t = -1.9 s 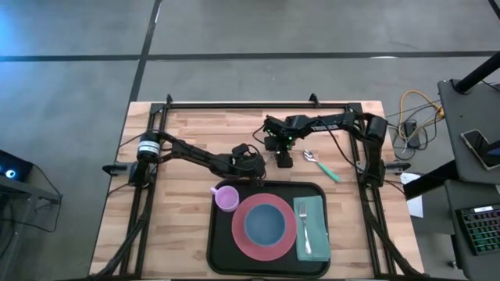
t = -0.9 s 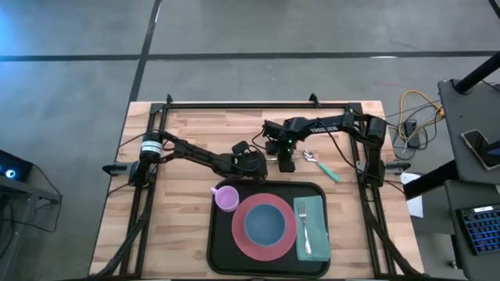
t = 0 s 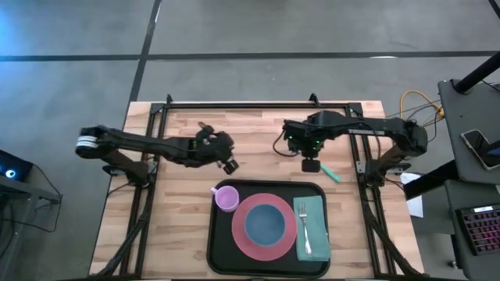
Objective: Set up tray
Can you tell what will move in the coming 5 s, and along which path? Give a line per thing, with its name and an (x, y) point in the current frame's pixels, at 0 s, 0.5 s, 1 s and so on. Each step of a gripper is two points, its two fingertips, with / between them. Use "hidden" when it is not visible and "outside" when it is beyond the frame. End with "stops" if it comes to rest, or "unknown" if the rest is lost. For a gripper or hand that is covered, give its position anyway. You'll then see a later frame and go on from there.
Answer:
silver knife: hidden (317, 186) (317, 205) (317, 223) (313, 227) (309, 224) stops
robot's left gripper: (235, 144)/(236, 146) (220, 155)/(222, 156) (225, 154)/(227, 155) (225, 157)/(227, 158) stops
robot's right gripper: (305, 153)/(305, 153) (325, 187)/(325, 187) (338, 227)/(338, 226) (324, 232)/(324, 232) (317, 228)/(317, 228) (313, 220)/(309, 214) (305, 210)/(304, 199) (318, 177)/(326, 171) (316, 163)/(323, 157) (316, 167)/(322, 160) (316, 167)/(319, 165)

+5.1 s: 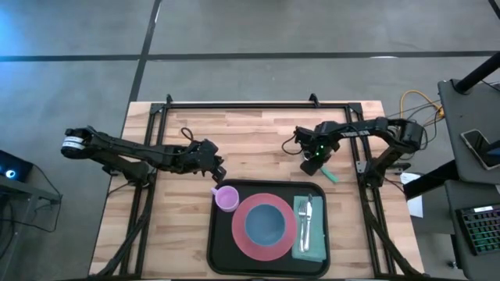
green-handled spoon: (320, 166) (312, 174) (320, 214) (318, 220) (316, 226) stops
robot's left gripper: (223, 158)/(224, 160) (222, 159)/(223, 160) (222, 159)/(223, 160) (222, 159)/(223, 161) (222, 160)/(223, 162) (224, 165)/(225, 166) (240, 169)/(240, 171) (233, 160)/(232, 163) (228, 176)/(226, 178) (207, 165)/(206, 167) (196, 162)/(194, 164)
robot's right gripper: (316, 167)/(317, 166) (308, 167)/(309, 167) (318, 206)/(320, 206) (312, 223)/(313, 224) (313, 224)/(317, 224) (309, 216)/(318, 216) (292, 189)/(296, 182) (300, 149)/(301, 140) (268, 179)/(265, 171) (306, 172)/(302, 165) (330, 171)/(326, 164)

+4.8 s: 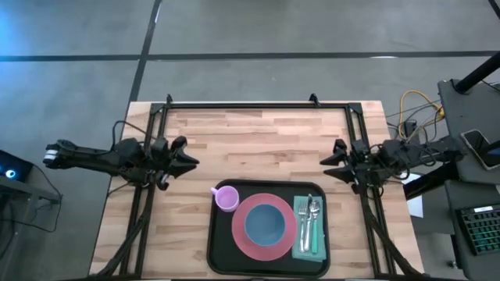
robot's left gripper: (199, 164)/(198, 167) (189, 163)/(188, 165) (197, 168)/(196, 170) (200, 171)/(199, 173) (193, 159)/(192, 161) (191, 145)/(191, 147) (191, 145)/(191, 147) (196, 148)/(196, 149) (203, 152)/(203, 154) (207, 157)/(207, 159) (208, 160)/(209, 162)
robot's right gripper: (323, 171)/(319, 164) (330, 174)/(326, 167) (324, 165)/(322, 158) (324, 166)/(322, 159) (325, 165)/(323, 158) (317, 162)/(317, 155) (317, 152)/(318, 146) stops

